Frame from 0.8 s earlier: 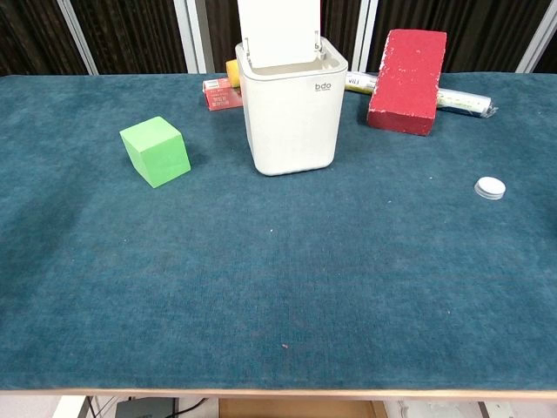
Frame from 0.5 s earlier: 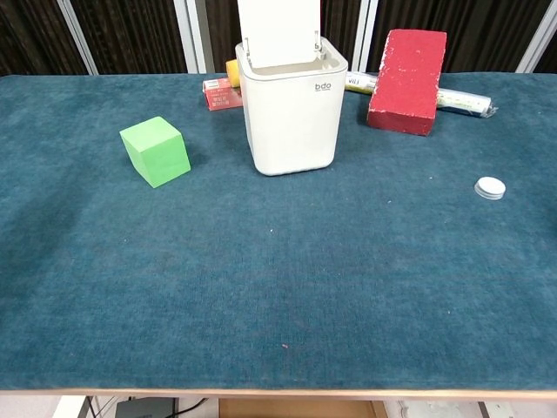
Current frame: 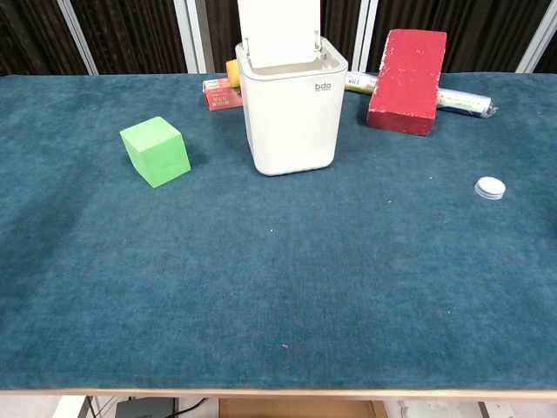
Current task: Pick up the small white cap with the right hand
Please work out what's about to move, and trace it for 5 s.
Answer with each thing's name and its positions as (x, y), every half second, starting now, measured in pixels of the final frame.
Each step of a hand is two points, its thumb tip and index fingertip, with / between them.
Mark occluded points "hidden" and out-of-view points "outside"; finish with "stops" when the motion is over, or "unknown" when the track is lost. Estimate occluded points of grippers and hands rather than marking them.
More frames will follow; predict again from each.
small white cap: (490, 188) (490, 188) (490, 188) (490, 188) (489, 188) (487, 186) (483, 179) (480, 107) (427, 31) (355, 17) (322, 44)
right robot hand: outside outside outside (507, 181)/(503, 154) (491, 195)/(496, 174) (483, 193)/(493, 176) (477, 184)/(490, 170) (475, 111)/(489, 95) (422, 34)/(435, 24) (346, 18)/(360, 12) (311, 49)/(322, 32)

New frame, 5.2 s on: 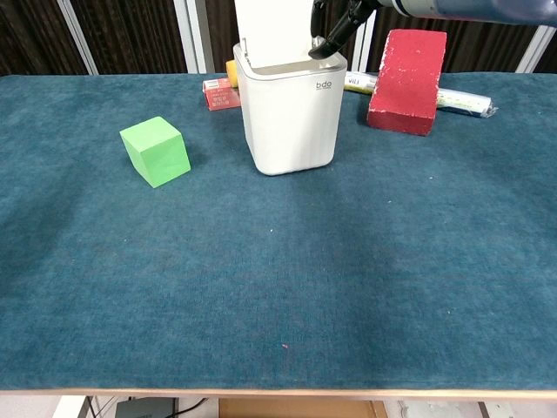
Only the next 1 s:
right robot hand: (310, 54)/(315, 36) (325, 39)/(328, 19) (484, 27)/(479, 3)

